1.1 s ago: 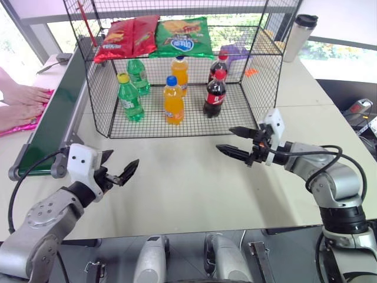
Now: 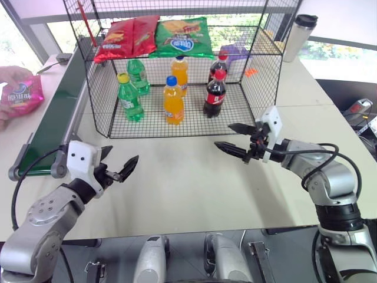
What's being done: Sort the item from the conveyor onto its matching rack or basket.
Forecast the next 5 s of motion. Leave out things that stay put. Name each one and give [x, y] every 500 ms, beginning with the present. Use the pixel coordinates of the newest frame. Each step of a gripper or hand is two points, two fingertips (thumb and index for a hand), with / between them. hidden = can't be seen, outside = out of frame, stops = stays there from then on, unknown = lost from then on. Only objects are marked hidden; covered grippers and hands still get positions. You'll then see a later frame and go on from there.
pink chip bag: [21, 96] [33, 70] [52, 52] [72, 68] [58, 88] [46, 110] [41, 128] [35, 120] [28, 112] [56, 94] [106, 91]
left gripper: [112, 146]/[138, 155] [111, 144]/[137, 154] [110, 144]/[136, 153] [92, 140]/[110, 150] [10, 125]/[1, 138] [7, 133]/[4, 153] [21, 128]/[15, 144] [22, 120]/[21, 131] [24, 112]/[26, 118] outside outside
right gripper: [227, 126]/[214, 143] [227, 126]/[213, 143] [227, 126]/[213, 143] [221, 123]/[207, 140] [194, 108]/[184, 127] [184, 115]/[175, 142] [187, 115]/[176, 141] [189, 113]/[178, 139] [191, 111]/[180, 137] [196, 100]/[184, 124] [197, 90]/[184, 115]
hand on the left: [8, 112]/[5, 120] [21, 88]/[19, 96] [34, 68]/[37, 77] outside outside outside outside outside outside outside outside
hand on the right: [16, 87]/[31, 79] [28, 66]/[39, 56] [38, 46]/[48, 35] [37, 40]/[44, 30] outside outside outside outside outside outside outside

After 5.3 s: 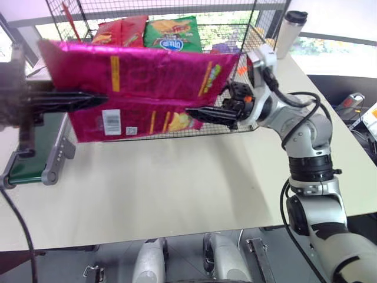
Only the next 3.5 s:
pink chip bag: [137, 90] [147, 86] [165, 89] [267, 30] [260, 21] [241, 26] [231, 28] [225, 31]
left gripper: [105, 93]/[108, 98] [114, 87]/[118, 91] [95, 79]/[109, 103] [117, 82]/[134, 104] [128, 93]/[148, 111] [127, 105]/[149, 122] [125, 108]/[148, 124] [124, 109]/[147, 124]
right gripper: [197, 84]/[184, 110] [179, 94]/[173, 104] [188, 96]/[184, 100] [269, 30]/[266, 34] [256, 21]/[254, 25] [235, 26]/[232, 31] [225, 31]/[216, 46] [219, 41]/[202, 60]

